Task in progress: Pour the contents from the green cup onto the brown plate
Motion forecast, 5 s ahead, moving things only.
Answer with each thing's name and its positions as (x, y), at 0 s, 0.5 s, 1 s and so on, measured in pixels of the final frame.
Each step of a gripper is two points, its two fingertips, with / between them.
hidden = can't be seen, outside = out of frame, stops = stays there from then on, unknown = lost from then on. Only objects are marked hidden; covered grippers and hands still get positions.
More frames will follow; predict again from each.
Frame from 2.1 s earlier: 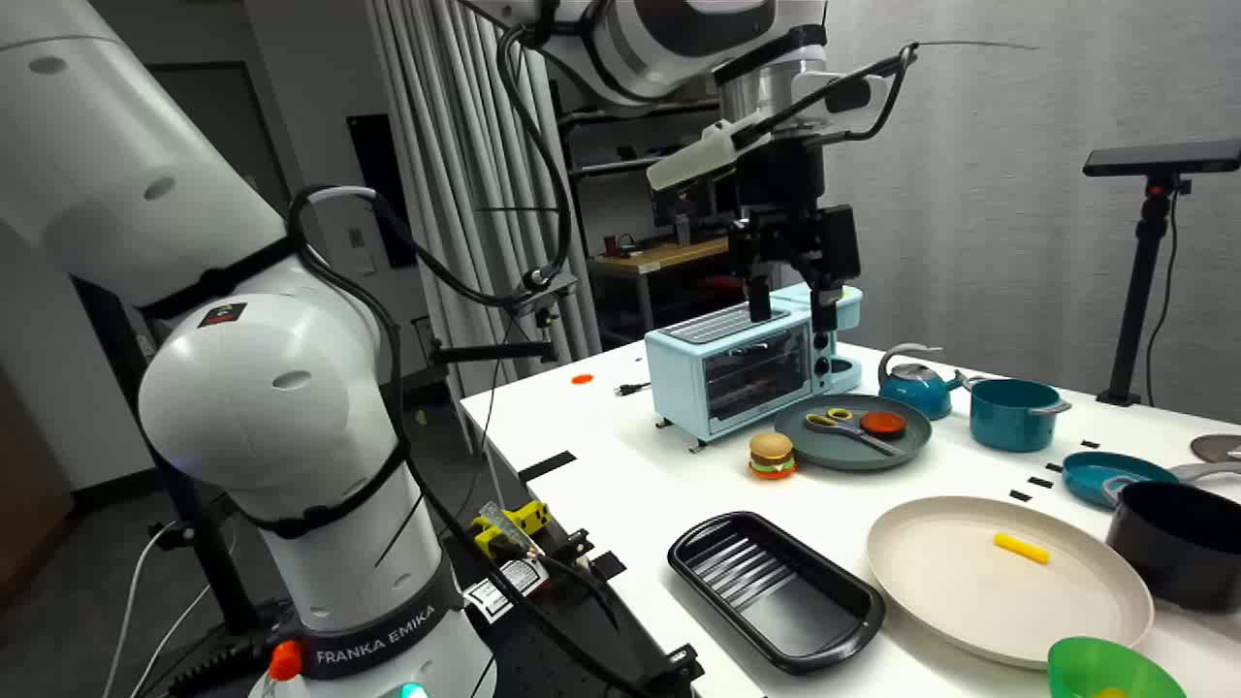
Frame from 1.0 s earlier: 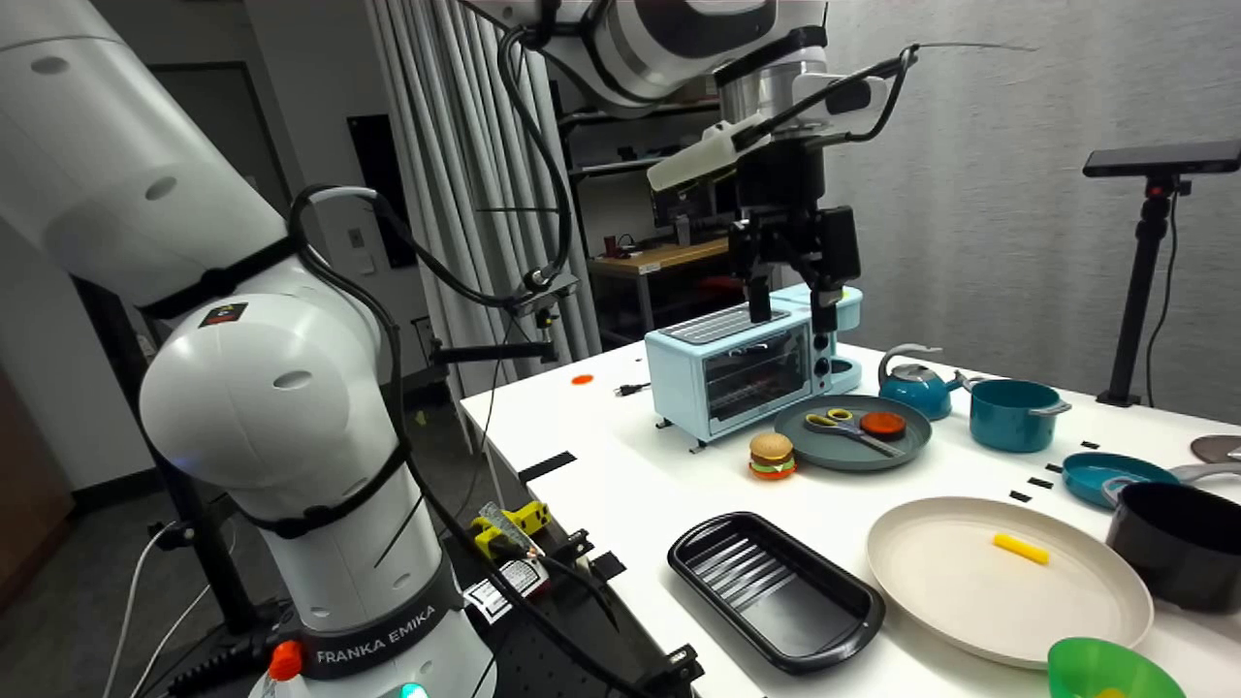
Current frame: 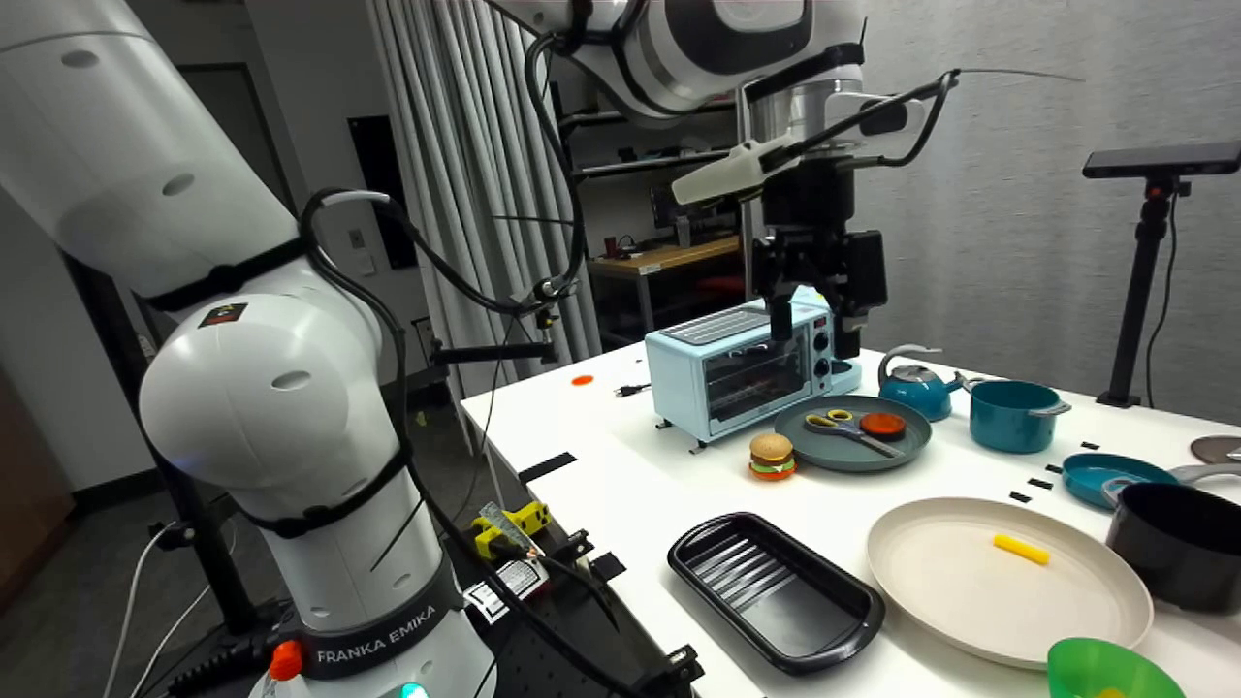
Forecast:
gripper: (849, 356)/(788, 341) (934, 414)/(864, 385) (1020, 455)/(942, 416) (1031, 456)/(951, 417) (1027, 469)/(948, 428) (1055, 537)/(962, 484) (1139, 651)/(1004, 576) outside/(1036, 628) outside/(1039, 629) outside/(1019, 638) outside/(1005, 668)

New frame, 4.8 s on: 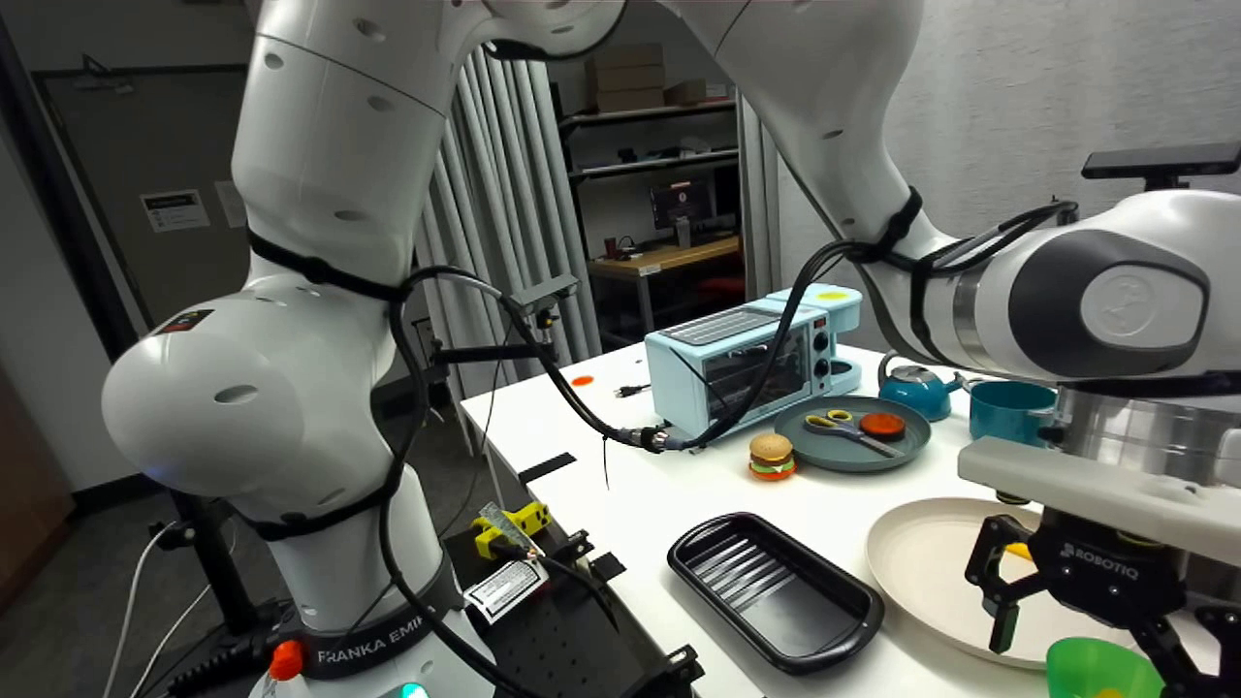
green cup: (1113, 694) (1113, 694) (1113, 694) (1108, 690) (1130, 673) (1152, 623) (1126, 521) (1075, 495) (1093, 496) (1134, 453) (1167, 404)
yellow toy fry: (1109, 696) (1109, 696) (1109, 696) (1101, 693) (1121, 675) (1142, 620) (1114, 513) (1064, 488) hidden hidden (1134, 405)
yellow toy fry: hidden hidden hidden hidden hidden (1166, 636) (1140, 525) hidden hidden hidden hidden
gripper: outside/(1007, 657) outside/(1028, 686) outside/(1031, 689) outside/(1034, 679) outside/(1051, 685) (1235, 667)/(1104, 624) (1190, 536)/(1076, 521) (1133, 493)/(1037, 499) (1139, 478)/(1063, 511) (1179, 417)/(1132, 474) (1171, 360)/(1160, 425)

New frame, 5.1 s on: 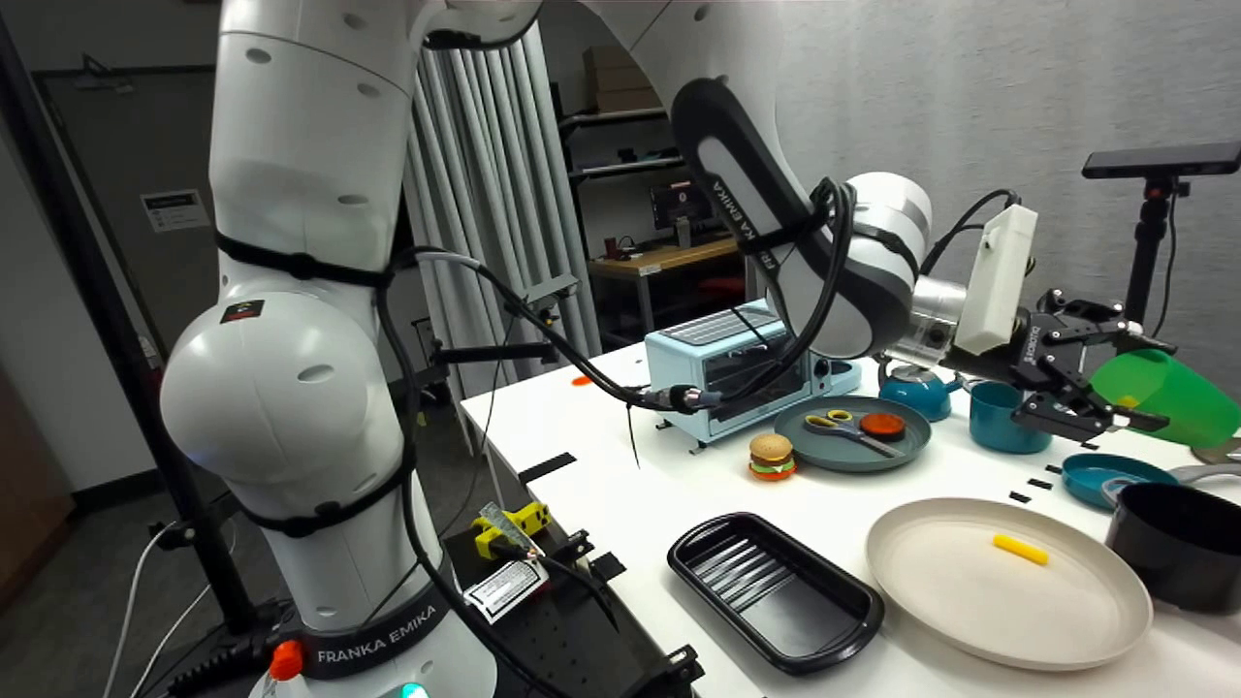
green cup: (1167, 397) (1157, 360) (1144, 322) (1136, 303) (1128, 284) (1153, 279) (1166, 269) (1173, 268) hidden hidden hidden
yellow toy fry: (1129, 403) (1126, 376) (1119, 341) (1057, 478) (995, 614) (991, 624) (990, 628) (985, 640) stops
yellow toy fry: hidden hidden (1134, 326) (1035, 407) (936, 487) (807, 476) stops
yellow toy fry: hidden hidden hidden hidden (1022, 429) (980, 596) (983, 611) stops
yellow toy fry: hidden hidden hidden hidden (1096, 308) (1120, 310) (1096, 347) (973, 620) stops
yellow toy fry: hidden hidden hidden hidden (1107, 306) (1136, 306) (1127, 345) (1074, 601) stops
gripper: (1167, 354)/(1160, 420) (1146, 317)/(1162, 383) (1122, 282)/(1154, 345) (1057, 248)/(1093, 304) (1090, 245)/(1135, 303) (1123, 244)/(1175, 306) (1134, 232)/(1192, 295) (1145, 231)/(1203, 296) (1219, 271)/outside outside outside

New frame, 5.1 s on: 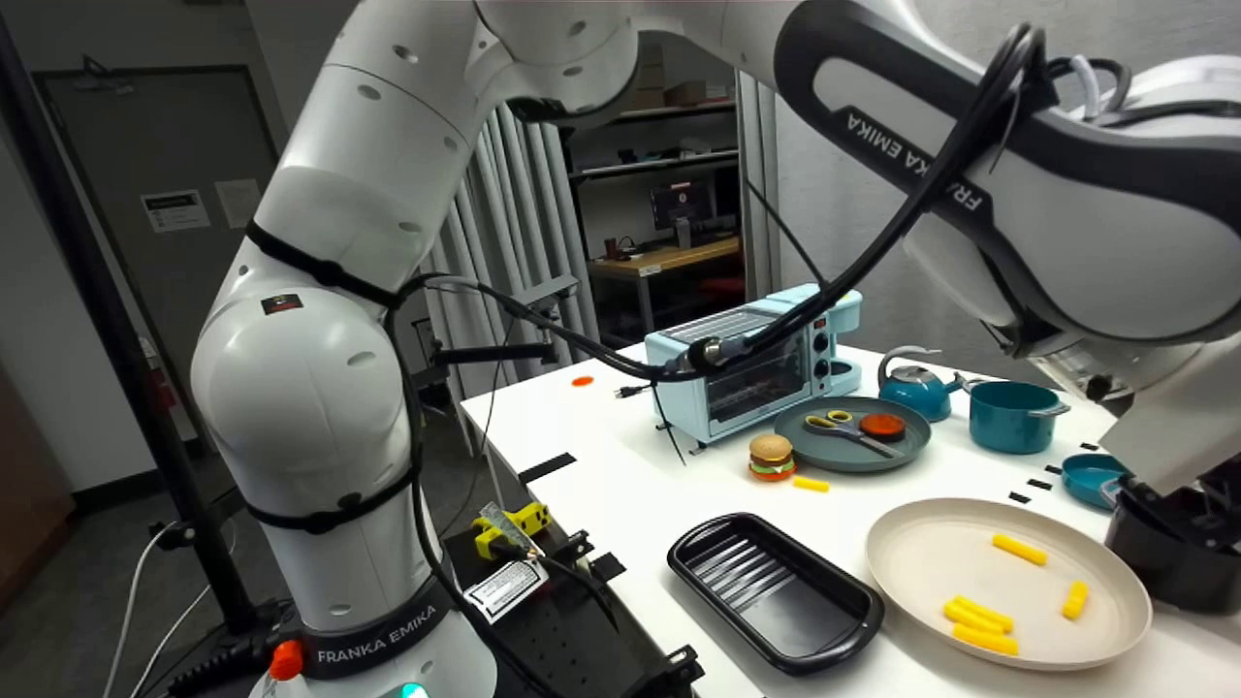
green cup: hidden (1178, 643) (1080, 611) (1068, 612) (1072, 607) (1104, 621) (1078, 657) (1083, 671) stops
light brown plate: (1008, 580) (1008, 580) (1008, 580) (1000, 571) (985, 570) stops
yellow toy fry: (1020, 549) (1020, 549) (1020, 549) (1013, 537) (989, 539) stops
gripper: outside outside/(1115, 667) (1125, 643)/(1015, 611) (1091, 664)/(992, 617) (1109, 650)/(1008, 603) (1148, 666)/(1037, 615) outside/(1011, 651) outside/(1001, 644) (1228, 640)/(1070, 587) outside/(1103, 475) outside/(1087, 439)

